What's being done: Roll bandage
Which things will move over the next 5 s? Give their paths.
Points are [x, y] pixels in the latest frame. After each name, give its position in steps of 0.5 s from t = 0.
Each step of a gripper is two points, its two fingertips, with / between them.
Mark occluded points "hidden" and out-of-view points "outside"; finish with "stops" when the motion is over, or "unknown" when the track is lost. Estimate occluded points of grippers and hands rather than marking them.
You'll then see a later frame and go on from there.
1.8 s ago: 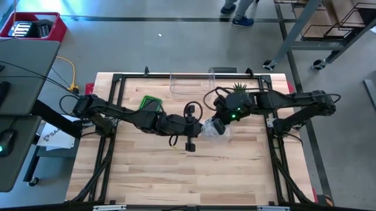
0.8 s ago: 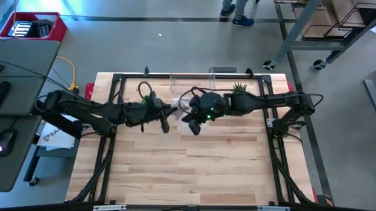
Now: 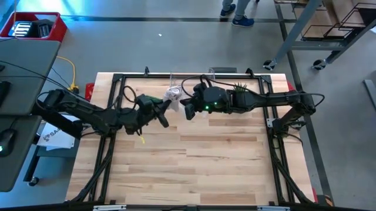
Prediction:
white bandage: [175, 97] [178, 110] [179, 114] [179, 119] [179, 111] [179, 107] [178, 117] [178, 121] [173, 125] [166, 127] [166, 121]
clear plastic bag: [185, 109] [187, 114] [188, 117] [188, 120] [186, 115] [184, 114] [184, 122] [186, 126] [183, 130] [178, 134] [177, 133]
robot's left gripper: [171, 99]/[171, 99] [176, 110]/[176, 110] [179, 110]/[179, 110] [183, 120]/[183, 120] [184, 119]/[184, 119] [183, 107]/[183, 107] [178, 122]/[178, 122] [184, 125]/[184, 126] [166, 130]/[166, 130] [159, 129]/[159, 130] [159, 119]/[159, 119]
robot's right gripper: [181, 101]/[181, 101] [181, 99]/[181, 99] [173, 108]/[173, 108] [172, 112]/[172, 112] [169, 116]/[169, 116] [167, 120]/[167, 120] [169, 118]/[169, 118] [167, 122]/[167, 122] [180, 128]/[180, 128] [187, 133]/[187, 133] [174, 125]/[174, 125]

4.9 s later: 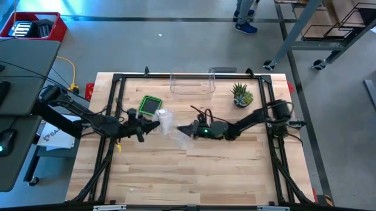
white bandage: [165, 122] [167, 120] [171, 123] [175, 128] [180, 132] [180, 135] [180, 140] [180, 146] [180, 147] [183, 151] [186, 155]
clear plastic bag: [178, 133] [175, 131] [176, 132] [179, 134] [182, 139] [182, 142] [182, 145] [183, 149] [184, 149] [187, 152] [190, 156]
robot's left gripper: [161, 123]/[161, 123] [164, 120]/[164, 120] [166, 124]/[166, 124] [174, 132]/[174, 132] [183, 135]/[183, 135] [182, 138]/[182, 138] [182, 141]/[182, 141] [180, 150]/[180, 151] [179, 151]/[180, 154] [186, 149]/[188, 154] [189, 151]/[188, 158]
robot's right gripper: [178, 128]/[178, 128] [173, 124]/[173, 124] [174, 121]/[174, 121] [173, 126]/[173, 126] [173, 135]/[173, 135] [173, 137]/[173, 139] [175, 148]/[175, 150] [175, 145]/[175, 148] [175, 142]/[175, 145] [176, 146]/[176, 150] [177, 154]/[178, 157]

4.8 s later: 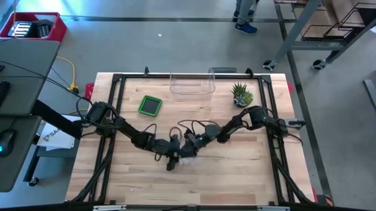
white bandage: [185, 155] [187, 156] [189, 157] [193, 155] [193, 154] [193, 154] [193, 152] [192, 149] [189, 146] [186, 142] [186, 142]
clear plastic bag: [189, 156] [192, 158] [196, 158] [200, 155] [202, 154] [204, 153] [208, 151] [210, 148] [209, 144] [209, 140] [208, 134]
robot's left gripper: [189, 150]/[188, 157] [188, 153]/[188, 160] [188, 155]/[188, 162] [189, 154]/[189, 161] [187, 152]/[187, 159] [187, 150]/[187, 158] [188, 149]/[188, 156] [189, 144]/[190, 151] [172, 119]/[175, 127] [172, 121]/[175, 127] [170, 138]/[172, 144]
robot's right gripper: [176, 152]/[177, 155] [178, 153]/[178, 157] [179, 155]/[181, 157] [182, 150]/[186, 151] [183, 150]/[187, 151] [184, 148]/[188, 149] [192, 144]/[197, 146] [197, 144]/[197, 144] [190, 134]/[190, 134] [196, 137]/[196, 137] [193, 135]/[197, 133]

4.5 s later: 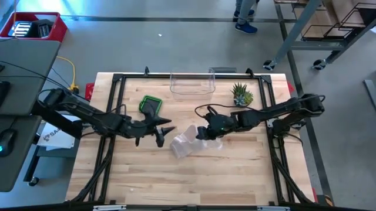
white bandage: [186, 142] [186, 142] [187, 142] [187, 142] [188, 142] [189, 141] [190, 141] [189, 141] [184, 139] [180, 136] [180, 134]
clear plastic bag: [209, 140] [208, 134] [207, 129] [206, 123] [205, 125] [204, 127] [203, 129] [204, 128] [198, 125] [193, 125] [193, 125]
robot's left gripper: [172, 121]/[175, 127] [170, 138]/[172, 144] [163, 149]/[166, 153] [168, 143]/[172, 147] [172, 140]/[175, 145] [173, 132]/[176, 136] [177, 138]/[180, 142] [179, 144]/[180, 146] [166, 143]/[166, 143] [170, 137]/[170, 137] [171, 134]/[171, 134]
robot's right gripper: [196, 137]/[196, 137] [193, 135]/[197, 133] [198, 116]/[203, 114] [200, 112]/[205, 113] [218, 112]/[225, 110] [222, 128]/[230, 125] [222, 129]/[230, 126] [222, 128]/[230, 125] [211, 141]/[215, 136] [185, 145]/[189, 142] [183, 145]/[187, 143]

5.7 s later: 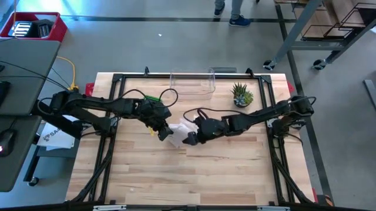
white bandage: [180, 132] [181, 132] [181, 131] [183, 129] [183, 124] [183, 120] [182, 118] [182, 120] [187, 130] [187, 144] [189, 150]
robot's left gripper: [172, 133]/[172, 133] [173, 131]/[173, 131] [172, 130]/[172, 130] [176, 126]/[176, 126] [173, 121]/[173, 121] [173, 118]/[173, 118] [174, 115]/[174, 115] [168, 119]/[168, 119] [155, 135]/[155, 135] [148, 144]/[148, 144] [137, 148]/[137, 148]
robot's right gripper: [183, 141]/[188, 140] [181, 137]/[183, 137] [183, 137]/[183, 137] [191, 131]/[192, 131] [190, 126]/[194, 122] [187, 121]/[190, 117] [188, 119]/[188, 119] [194, 106]/[194, 106] [221, 113]/[221, 113] [232, 136]/[232, 136] [244, 148]/[244, 148]

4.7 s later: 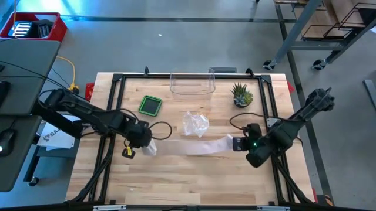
white bandage: [188, 147] [189, 152] [191, 157] [192, 161] stops
robot's left gripper: [143, 145]/[143, 146] [137, 150]/[137, 150] [138, 150]/[138, 151] [138, 150]/[136, 156] [141, 150]/[138, 157] [141, 153]/[139, 160] [148, 155]/[153, 159] [147, 162]/[154, 162] [139, 153]/[146, 152] [139, 149]/[146, 150] [152, 147]/[152, 147]
robot's right gripper: [237, 144]/[237, 144] [244, 151]/[244, 151] [240, 157]/[240, 157] [240, 158]/[240, 158] [240, 157]/[244, 157] [221, 157]/[227, 157] [196, 148]/[201, 147] [192, 151]/[197, 148] [192, 153]/[196, 150] [198, 167]/[199, 166] [195, 167]/[195, 167]

